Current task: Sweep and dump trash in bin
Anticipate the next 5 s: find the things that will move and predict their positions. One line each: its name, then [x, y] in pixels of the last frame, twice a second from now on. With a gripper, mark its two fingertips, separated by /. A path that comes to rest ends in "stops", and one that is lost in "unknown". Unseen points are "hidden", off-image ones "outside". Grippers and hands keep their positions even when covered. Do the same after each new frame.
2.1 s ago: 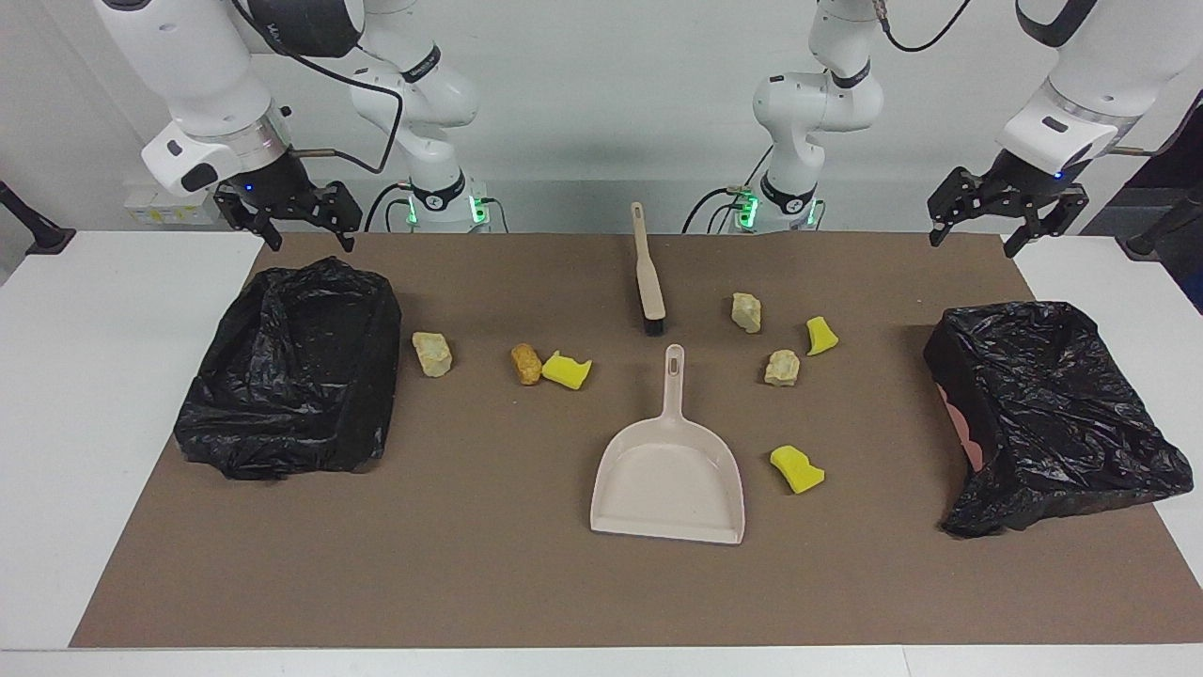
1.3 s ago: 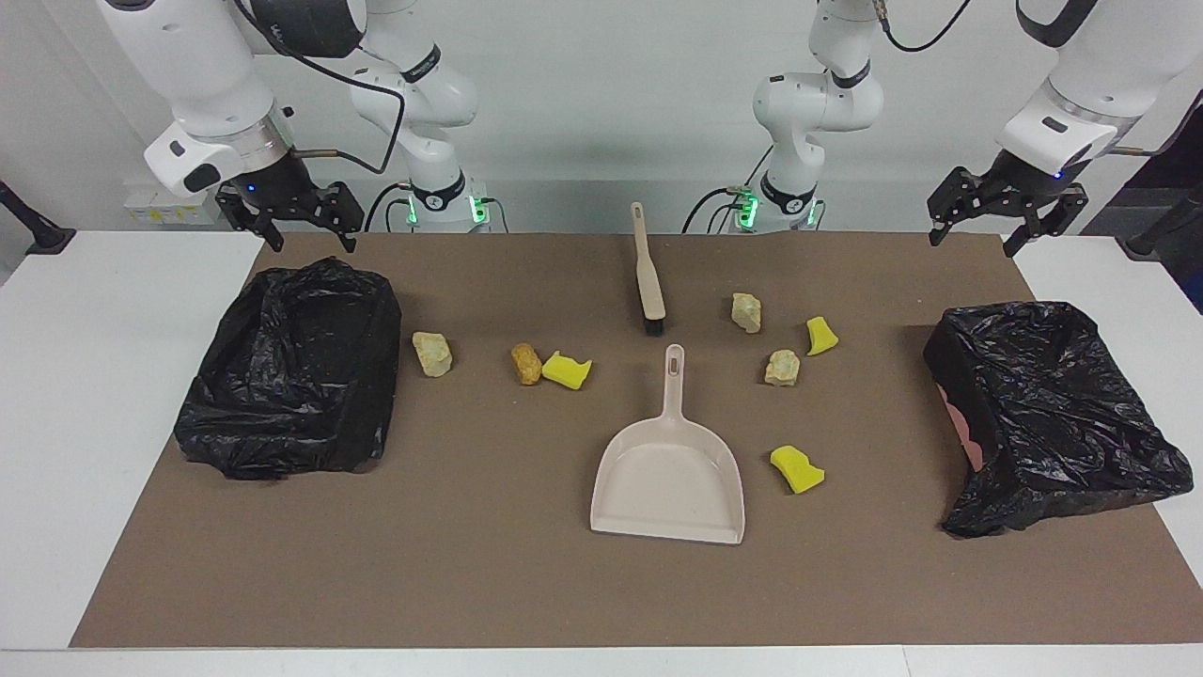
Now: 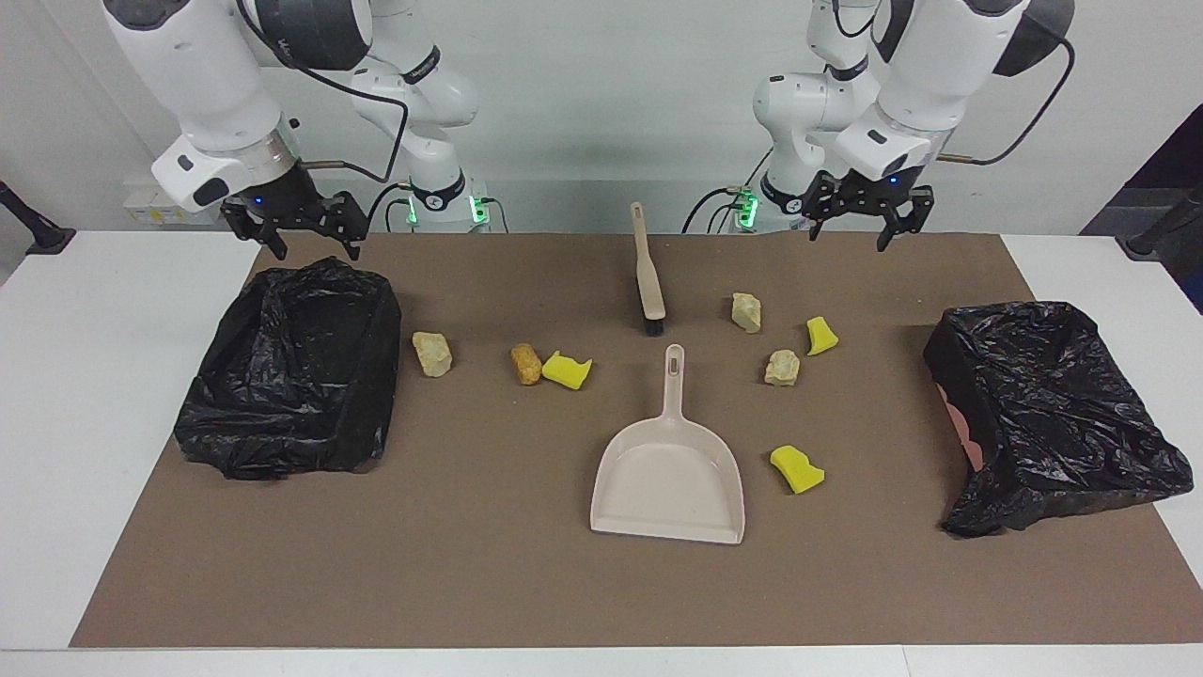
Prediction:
beige dustpan: [667, 468] [667, 468] [667, 468] [667, 468] [667, 468] [667, 467] [644, 471] [647, 463] [650, 432] [650, 390] [650, 355]
beige hand brush with black bristles: [647, 273] [647, 273] [647, 273] [647, 273] hidden hidden hidden [754, 310] [813, 317] [844, 317] [844, 309]
robot's left gripper: [818, 237]/[880, 246] [729, 233]/[785, 243] [660, 236]/[709, 246] [609, 235]/[655, 244] [612, 242]/[655, 248] [621, 240]/[654, 241] [636, 239]/[648, 239] [717, 264]/[731, 262] [784, 275]/[797, 270] [809, 281]/[822, 275] [805, 273]/[817, 267]
robot's right gripper: [286, 255]/[353, 255] [357, 328]/[422, 321] [475, 374]/[535, 369] [571, 384]/[626, 390] [623, 390]/[677, 397] [647, 391]/[687, 397] [644, 393]/[663, 396] [627, 384]/[646, 383] [595, 360]/[612, 352] [589, 348]/[598, 334] [588, 337]/[588, 321]

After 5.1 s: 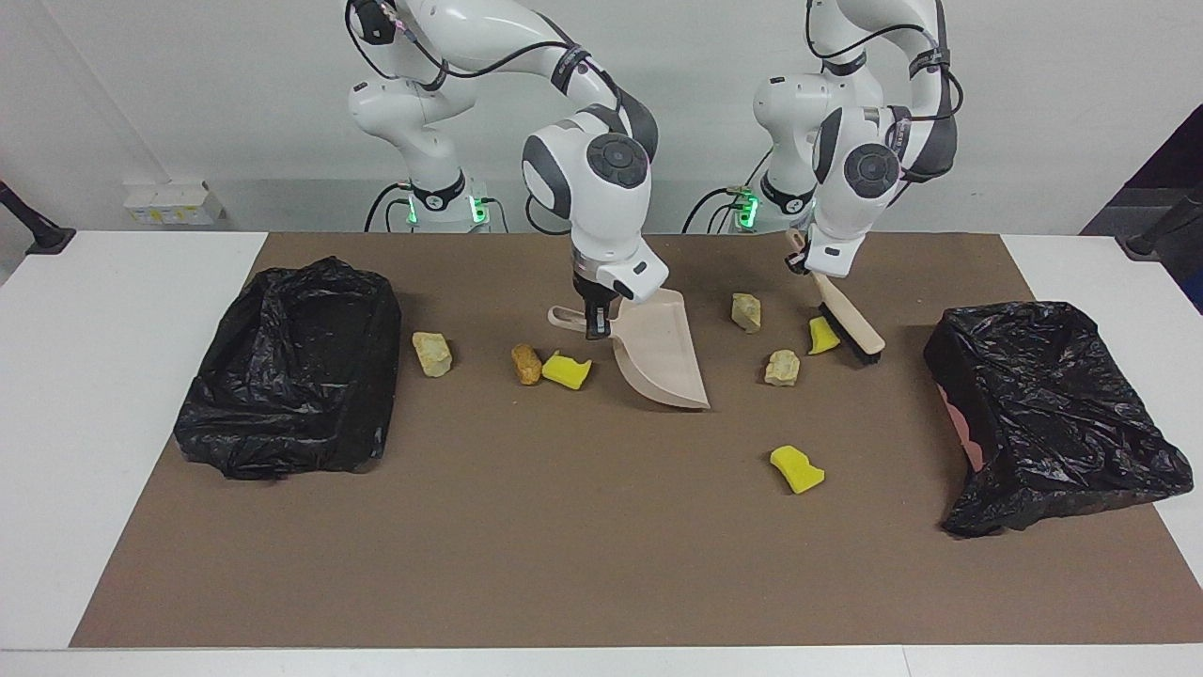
beige dustpan: [650, 346] [665, 348] [671, 348] [671, 348] [671, 348] [673, 336] [672, 325] [672, 325] [671, 329] [661, 337] [656, 339]
beige hand brush with black bristles: [842, 307] [827, 329] [774, 335] [723, 314] [742, 301] [762, 286] [771, 284] [747, 298] [730, 320] [798, 362] [861, 423]
beige food chunk: [746, 312] [746, 312] [746, 312] [741, 305] [739, 305] [739, 305] [739, 305] [718, 311] [690, 322] [684, 331] [681, 335]
beige food chunk: [782, 369] [782, 369] [725, 363] [679, 360] [676, 359] [681, 348] [680, 339] [670, 337] [658, 340] [648, 348] [643, 348]
yellow sponge piece: [821, 337] [812, 350] [753, 352] [696, 345] [706, 351] [714, 341] [712, 330] [693, 329] [669, 332] [659, 339] [654, 339]
robot's left gripper: [804, 272]/[815, 266] [796, 292]/[808, 289] [760, 294]/[773, 294] [704, 270]/[717, 271] [722, 255]/[735, 252] [732, 243]/[745, 239] [741, 238]/[752, 232] [700, 272]/[711, 267] [709, 269]/[722, 268] [798, 313]/[813, 317] [889, 381]/[905, 388]

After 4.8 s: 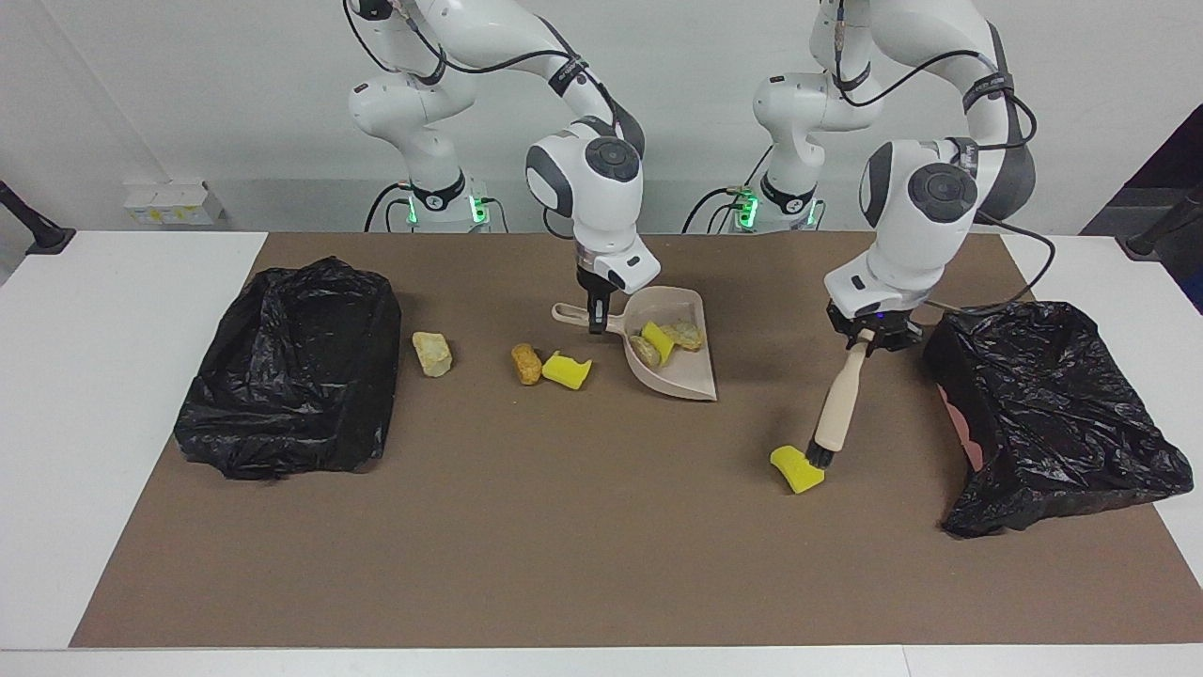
beige dustpan: [658, 340] [654, 337] [650, 335] [652, 335] [659, 342] [660, 342] [654, 344] [588, 343] [479, 340] [333, 333] [232, 333]
beige hand brush with black bristles: [840, 397] [885, 453] [867, 461] [814, 419] [756, 346] [736, 333] [777, 322] [762, 312] [710, 289] [656, 265] [644, 257]
beige food chunk: [682, 337] [679, 333] [677, 331] [679, 333] [677, 315] [675, 312] [666, 314] [600, 308] [495, 302] [363, 297] [285, 304]
beige food chunk: [645, 350] [641, 346] [635, 342] [635, 342] [646, 353] [650, 352] [645, 353] [578, 355] [469, 355] [327, 348] [248, 350]
yellow sponge piece: [656, 340] [652, 337] [649, 335] [650, 335] [656, 335] [654, 329] [645, 331] [579, 330] [471, 327] [333, 321] [256, 324]
yellow sponge piece: [797, 468] [797, 468] [797, 468] [753, 426] [700, 349] [687, 344] [683, 349] [618, 347] [512, 345] [373, 344] [284, 366]
robot's left gripper: [851, 346]/[867, 352] [906, 405]/[923, 412] [896, 419]/[910, 428] [851, 387]/[863, 397] [788, 315]/[798, 325] [759, 295]/[770, 302] [797, 278]/[811, 284] [774, 267]/[789, 268] [696, 248]/[709, 247] [640, 232]/[652, 232] [625, 222]/[636, 221]
robot's right gripper: [596, 333]/[596, 319] [592, 330]/[592, 316] [588, 320]/[591, 306] [589, 319]/[592, 306] [597, 331]/[600, 318] [597, 331]/[600, 318] [592, 335]/[593, 321] [535, 338]/[537, 322] [406, 345]/[409, 327] [233, 332]/[239, 314] [107, 301]/[120, 284]

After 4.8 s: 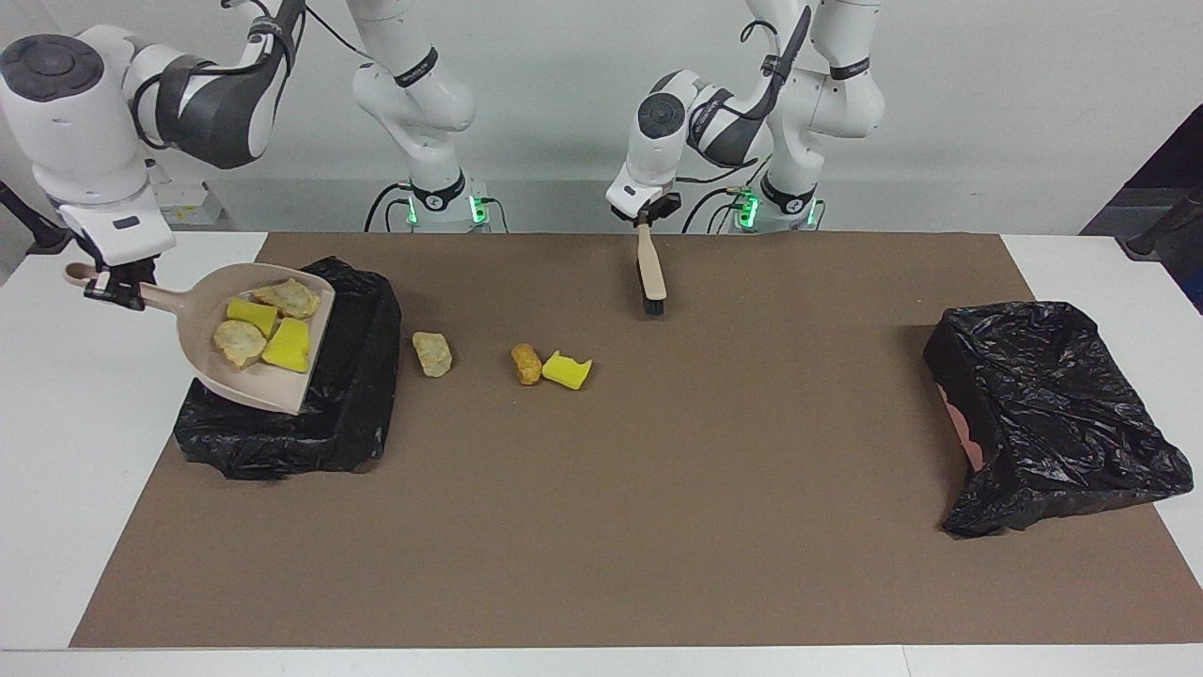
beige dustpan: [241, 331] [213, 338] [198, 325] [213, 319] [291, 352] [370, 385] [474, 409] [594, 433] [633, 450] stops
beige food chunk: [286, 297] [282, 319] [289, 330] [295, 338] hidden [295, 338] stops
beige food chunk: [239, 340] [267, 370] [289, 398] [306, 419] hidden [306, 419] stops
yellow sponge piece: [252, 316] [263, 342] [276, 357] [286, 369] hidden [286, 369] stops
yellow sponge piece: [288, 346] [276, 409] [275, 406] [274, 402] hidden [274, 402] stops
robot's left gripper: [632, 225]/[644, 224] [618, 224]/[630, 223] [608, 231]/[641, 232] [651, 277]/[700, 281] [769, 290]/[827, 300] [868, 250]/[937, 264] [895, 243]/[966, 256] [899, 241]/[969, 253] [906, 241]/[977, 252] [902, 241]/[972, 253] [857, 285]/[926, 300]
robot's right gripper: [133, 306]/[143, 288] [117, 288]/[132, 273] [96, 264]/[110, 248] [122, 272]/[135, 256] [195, 295]/[213, 281] [309, 306]/[331, 298] [452, 333]/[473, 330] [585, 355]/[604, 354] [629, 379]/[646, 380] [602, 357]/[651, 361] [618, 288]/[669, 290]

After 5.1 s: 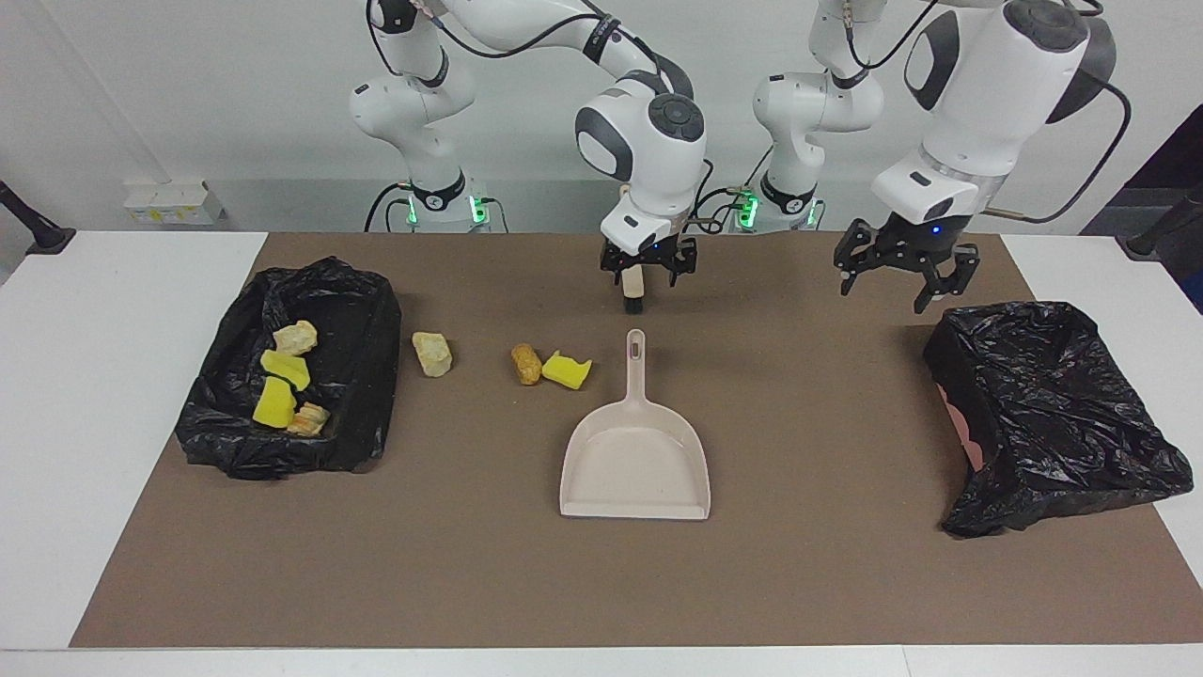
beige dustpan: [635, 451] [635, 451] [635, 451] [637, 452] [645, 457] [662, 451] [677, 429] [677, 398] [674, 372] stops
beige hand brush with black bristles: [630, 252] [630, 252] [630, 252] [628, 251] [623, 249] [593, 250] [526, 271] [457, 304] [434, 328] [484, 331] [518, 323]
ridged bread chunk: [432, 354] [432, 354] [432, 354] [432, 354] [432, 354] [432, 354] [432, 354] [432, 354] [435, 352] [453, 347] [485, 346]
orange-brown nugget: [526, 363] [526, 363] [526, 363] [526, 363] [526, 363] [526, 363] [526, 363] [526, 363] [526, 363] [536, 361] [560, 355]
yellow sponge piece with green backing: [566, 370] [566, 370] [566, 370] [566, 370] [566, 370] [566, 370] [566, 370] [566, 370] [566, 370] [575, 371] [598, 372]
robot's left gripper: [849, 291]/[917, 307] [764, 341]/[826, 354] [667, 367]/[724, 375] [629, 385]/[681, 391] [632, 398]/[657, 401] [661, 400]/[679, 403] [703, 368]/[719, 377] [724, 362]/[734, 377] [720, 341]/[726, 355] stops
robot's right gripper: [619, 281]/[669, 283] [622, 236]/[668, 238] [611, 233]/[653, 235] [616, 228]/[647, 230] [623, 226]/[634, 227] [594, 215]/[606, 217] [535, 235]/[548, 239] [442, 266]/[455, 270] [428, 290]/[441, 292] [481, 293]/[494, 293] [509, 281]/[522, 281]

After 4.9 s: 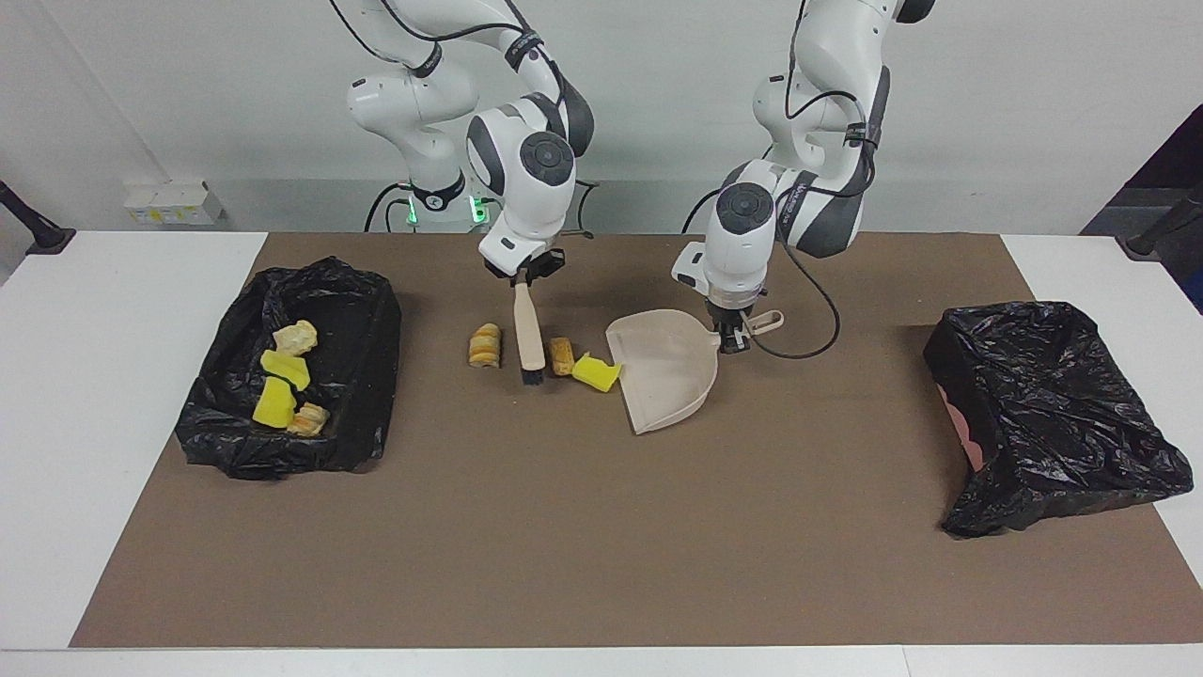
beige dustpan: [673, 365] [674, 362] [677, 358] [679, 355] [679, 355] [679, 355] [680, 357] [680, 359] [680, 358] [706, 359] [813, 351]
beige hand brush with black bristles: [528, 323] [472, 321] [464, 323] [517, 326] [601, 315] [604, 305] [562, 342] [579, 375] [624, 356] [598, 339] [607, 309]
ridged bread chunk: [485, 346] [485, 346] [494, 347] [542, 350] [635, 344] [664, 337] [665, 337] [665, 338] [665, 337] [687, 340] [790, 332]
orange-brown nugget: [560, 355] [560, 355] [560, 355] [578, 364] [612, 394] [617, 406] [618, 406] [629, 409] [680, 375] [729, 359] [841, 347]
yellow sponge piece with green backing: [598, 372] [598, 372] [598, 372] [613, 378] [643, 387] [650, 387] [653, 389] [660, 393] [684, 353] [719, 330] [826, 317]
robot's left gripper: [719, 337]/[725, 351] [720, 336]/[726, 350] [723, 333]/[728, 347] [724, 332]/[729, 346] [724, 332]/[729, 346] [724, 332]/[729, 346] [725, 332]/[731, 346] [726, 331]/[733, 345] [727, 331]/[734, 344] [750, 338]/[756, 352] [853, 328]/[861, 343]
robot's right gripper: [514, 285]/[527, 284] [458, 278]/[472, 280] [458, 285]/[470, 286] [514, 290]/[526, 291] [599, 281]/[611, 279] [607, 266]/[619, 264] [530, 301]/[543, 299] [552, 355]/[564, 350] [601, 313]/[612, 306] [567, 304]/[579, 298] [573, 276]/[586, 273]

